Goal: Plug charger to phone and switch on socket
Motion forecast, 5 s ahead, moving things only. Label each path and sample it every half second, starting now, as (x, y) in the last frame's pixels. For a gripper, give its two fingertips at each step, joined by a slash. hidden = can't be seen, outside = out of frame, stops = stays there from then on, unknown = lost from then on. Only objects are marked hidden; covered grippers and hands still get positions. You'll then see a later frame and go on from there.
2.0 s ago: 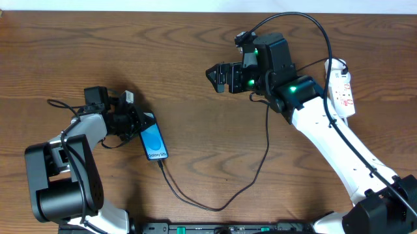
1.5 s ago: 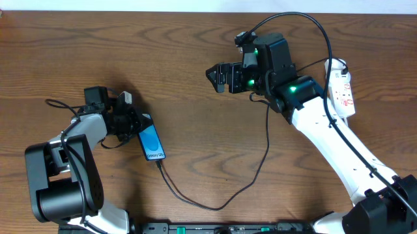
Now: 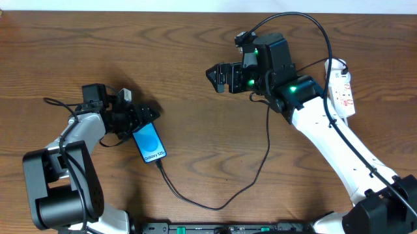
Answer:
left gripper: (159, 114)/(134, 135) (157, 116)/(131, 136) (155, 117)/(130, 136) (154, 118)/(130, 137) (152, 120)/(129, 137) (151, 122)/(129, 137) (143, 102)/(136, 118) (141, 97)/(137, 113) stops
right gripper: (208, 76)/(207, 72) (208, 76)/(207, 72) (208, 76)/(207, 72) (208, 76)/(207, 72) (208, 76)/(207, 72) (208, 77)/(207, 73) (208, 78)/(207, 74) (242, 68)/(241, 64) (284, 55)/(283, 50) (326, 42)/(325, 37) (341, 52)/(339, 48)

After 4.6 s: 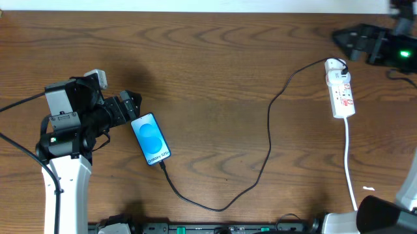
right gripper: (334, 39)/(333, 34) (342, 55)/(341, 51) (350, 71)/(349, 68) (339, 81)/(339, 78) (328, 82)/(328, 80) (327, 82)/(327, 80) (326, 83)/(326, 81) (324, 83)/(324, 80) stops

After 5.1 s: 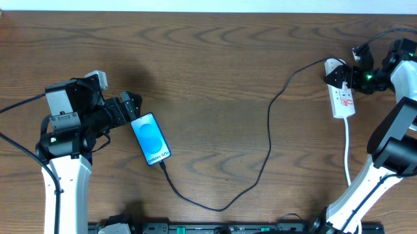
left gripper: (141, 98)/(137, 114) (141, 98)/(137, 114) (141, 98)/(137, 114) (141, 98)/(137, 114) (141, 98)/(137, 114) (131, 107)/(134, 115) (111, 115)/(131, 115) (94, 120)/(128, 117) (91, 133)/(125, 126) stops
right gripper: (323, 81)/(323, 78) (336, 85)/(336, 83) (346, 82)/(345, 79) (354, 74)/(353, 71) (361, 67)/(360, 63) stops

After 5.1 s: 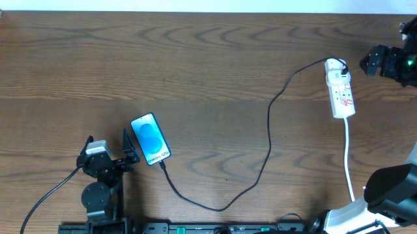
right gripper: (361, 67)/(360, 63) (361, 67)/(360, 63) (361, 67)/(360, 63) (360, 54)/(358, 47) (310, 85)/(319, 69) (300, 113)/(338, 107) (306, 127)/(344, 127) (307, 130)/(347, 132) stops

